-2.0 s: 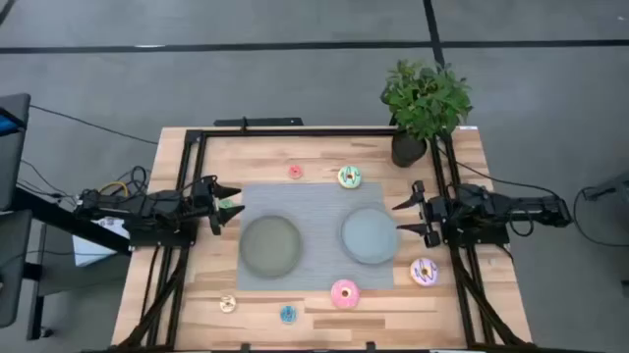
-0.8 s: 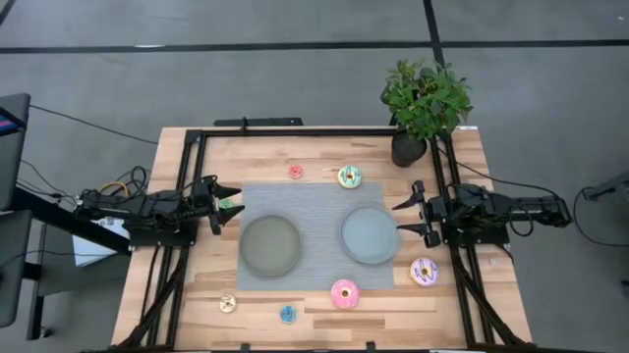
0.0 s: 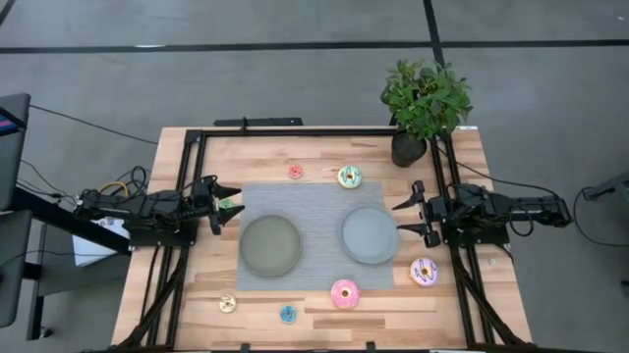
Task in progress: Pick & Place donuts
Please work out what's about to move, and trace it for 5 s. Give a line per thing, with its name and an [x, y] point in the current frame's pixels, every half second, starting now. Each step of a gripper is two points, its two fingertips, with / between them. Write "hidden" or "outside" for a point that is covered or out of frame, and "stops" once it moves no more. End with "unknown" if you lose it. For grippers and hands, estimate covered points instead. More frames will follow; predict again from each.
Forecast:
robot's left gripper: [242, 191]/[245, 206] [242, 191]/[245, 206] [242, 191]/[245, 206] [240, 187]/[245, 201] [239, 185]/[242, 191] [239, 186]/[242, 191] [237, 181]/[240, 187] stops
robot's right gripper: [396, 226]/[392, 210] [396, 226]/[392, 210] [396, 226]/[392, 210] [396, 226]/[392, 210] [395, 223]/[392, 206] [395, 223]/[393, 206] [396, 221]/[394, 204] [397, 219]/[395, 202] [382, 225]/[377, 207] [374, 235]/[368, 219] [368, 240]/[363, 224]

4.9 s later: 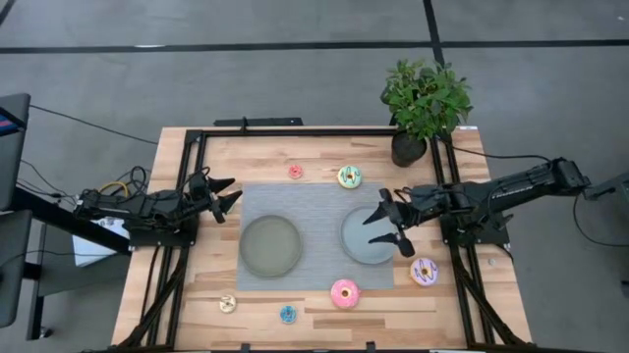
robot's right gripper: [368, 240]/[363, 224] [368, 240]/[363, 225] [367, 239]/[363, 224] [365, 244]/[361, 229] [365, 233]/[363, 218] [357, 218]/[358, 203] [355, 220]/[356, 205] [354, 211]/[357, 193] [353, 205]/[360, 182] [345, 198]/[353, 178] [340, 191]/[352, 174]

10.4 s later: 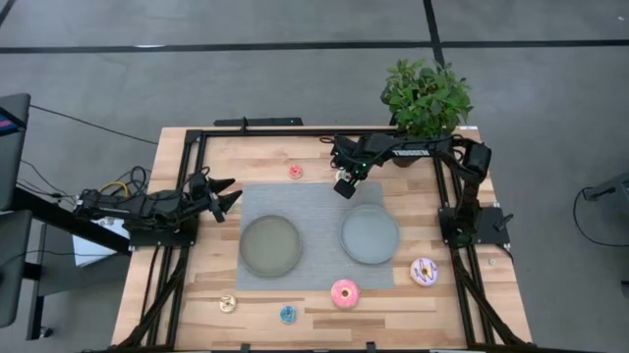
robot's right gripper: [343, 190]/[355, 174] [338, 191]/[348, 173] [338, 190]/[348, 172] [338, 197]/[349, 179] [336, 197]/[346, 180] [336, 199]/[345, 183] [337, 198]/[345, 183] [340, 191]/[345, 183] [336, 184]/[340, 178] [357, 206]/[359, 197] [364, 233]/[365, 224]

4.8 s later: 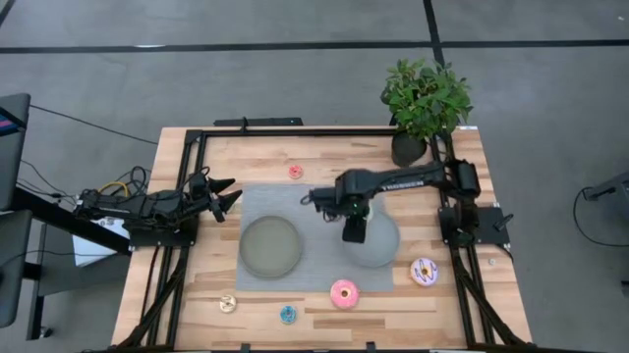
cream donut with teal drizzle: [362, 211] hidden hidden [368, 228] stops
robot's right gripper: [359, 223]/[360, 214] [368, 239]/[369, 230] [368, 236]/[370, 227] [367, 231]/[369, 223] [367, 236]/[368, 226] [367, 239]/[369, 227] [372, 231]/[375, 219] [415, 263]/[420, 251] [429, 276]/[437, 265] [426, 268]/[434, 258] [426, 269]/[433, 259]

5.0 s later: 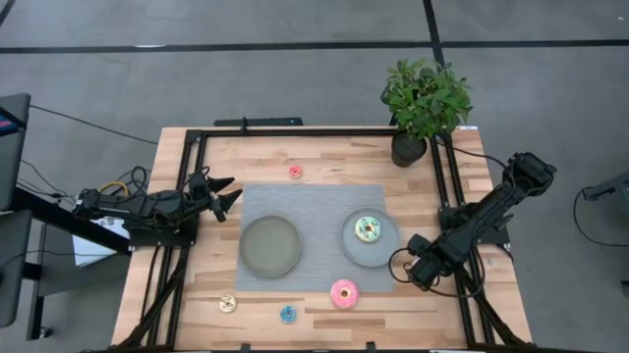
robot's right gripper: [426, 269]/[433, 259] [423, 266]/[429, 257] [425, 268]/[431, 258] [425, 269]/[429, 260] [423, 271]/[426, 264] [419, 273]/[422, 266] [398, 255]/[400, 249] [398, 242]/[401, 236] [392, 241]/[395, 235] [393, 244]/[396, 238] [390, 239]/[393, 233]

